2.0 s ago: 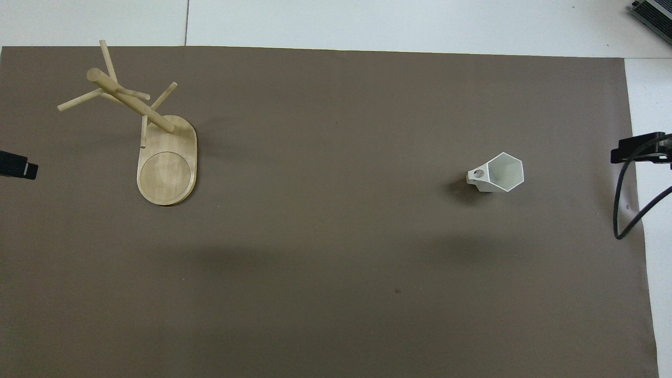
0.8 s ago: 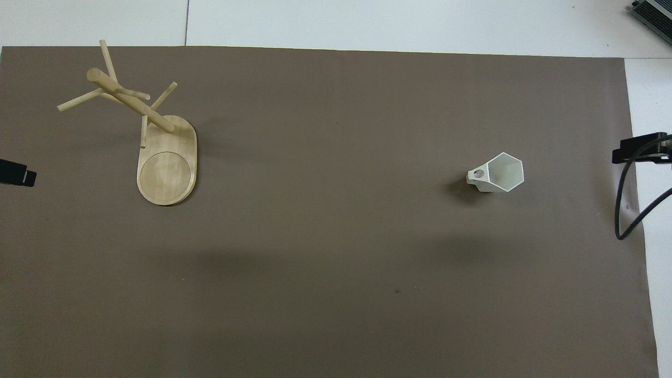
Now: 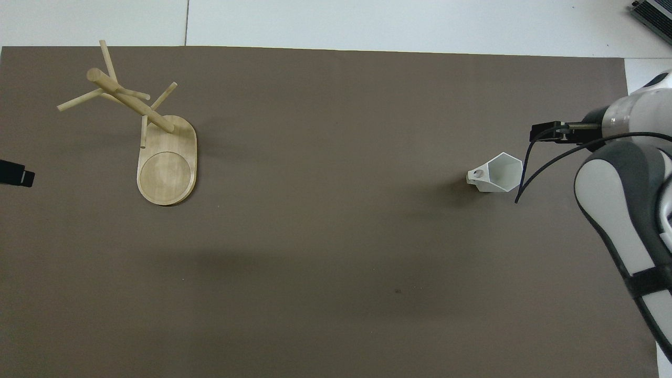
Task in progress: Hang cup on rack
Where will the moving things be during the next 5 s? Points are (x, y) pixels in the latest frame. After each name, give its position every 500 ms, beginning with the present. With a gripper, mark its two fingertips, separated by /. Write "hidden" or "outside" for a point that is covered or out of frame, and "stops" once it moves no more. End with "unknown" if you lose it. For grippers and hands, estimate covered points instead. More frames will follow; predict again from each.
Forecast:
white hexagonal cup: (497, 173) (497, 173) (497, 173) (497, 173) (497, 173) (495, 171) (488, 168) (463, 155) (423, 131) (361, 128) (297, 139)
robot's left gripper: (21, 178)/outside (21, 178)/outside (21, 178)/outside (21, 178)/outside (20, 178)/outside (20, 178)/outside (20, 178)/outside (18, 178)/outside (16, 179)/outside (37, 184)/outside (100, 187)/(66, 152)
robot's right gripper: (576, 139)/(532, 136) (541, 146)/(502, 143) (536, 159)/(498, 156) (535, 166)/(497, 163) (531, 166)/(498, 164) (515, 166)/(510, 165) (513, 165)/(511, 165) (484, 151)/(482, 151) (445, 130)/(444, 129) (384, 127)/(383, 127) (322, 140)/(321, 140)

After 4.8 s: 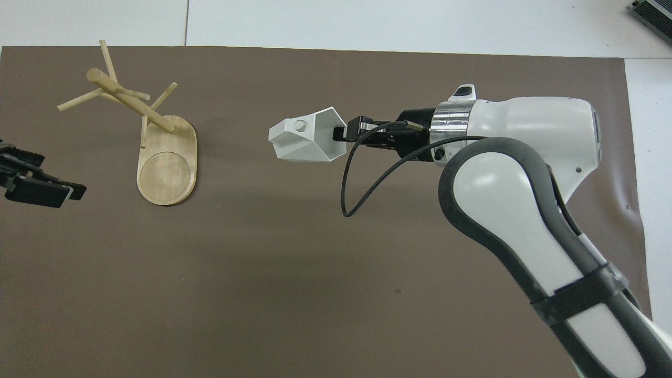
white hexagonal cup: (309, 135) (280, 144) (264, 160) (261, 177) (261, 179) (261, 173) (261, 169) (261, 169) (261, 169) (260, 168) (256, 165)
robot's left gripper: (73, 190)/(32, 162) (135, 188)/(107, 142) (167, 194)/(155, 142) (201, 199)/(194, 149) (232, 222)/(227, 173) (244, 224)/(238, 175) (244, 211)/(234, 161) (255, 210)/(245, 163) (255, 201)/(247, 166) stops
robot's right gripper: (338, 134)/(336, 133) (303, 146)/(302, 146) (294, 156)/(293, 155) (293, 178)/(292, 177) (292, 178)/(290, 177) (293, 170)/(291, 169) (293, 168)/(291, 167) (293, 168)/(291, 167) (293, 167)/(291, 167) (298, 168)/(284, 163) (314, 170)/(280, 157)

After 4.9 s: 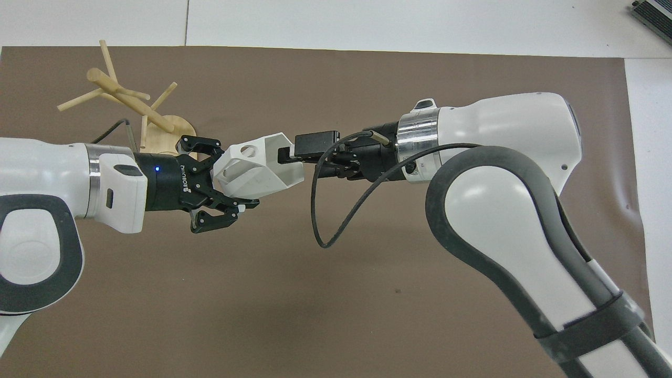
white hexagonal cup: (257, 167) (243, 151) (229, 138) (225, 138) (215, 136) (201, 130) (187, 120) (178, 112) (165, 105) (159, 106) (153, 106)
robot's left gripper: (253, 200)/(244, 165) (245, 187)/(233, 155) (231, 171)/(212, 146) (232, 170)/(210, 151) (222, 169)/(196, 155) (210, 160)/(183, 146) (200, 153)/(173, 142) (189, 143)/(160, 134) (179, 137)/(150, 129) (174, 136)/(145, 132) (169, 134)/(141, 131)
robot's right gripper: (314, 171)/(280, 157) (354, 152)/(318, 142) (452, 141)/(409, 143) (566, 137)/(517, 138) (633, 138)/(582, 133) (660, 167)/(607, 160) outside/(622, 175) outside/(624, 179) stops

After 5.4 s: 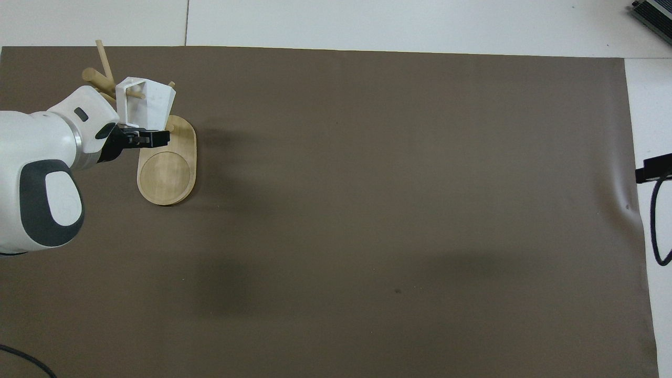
robot's left gripper: (164, 134)/(136, 132) (167, 133)/(132, 132) (160, 128)/(118, 125) (108, 159)/(55, 147) (79, 166)/(21, 151) (80, 168)/(23, 154) (79, 169)/(22, 155) (79, 167)/(22, 153) (75, 167)/(16, 152) (73, 167)/(14, 152) (72, 171)/(11, 162)

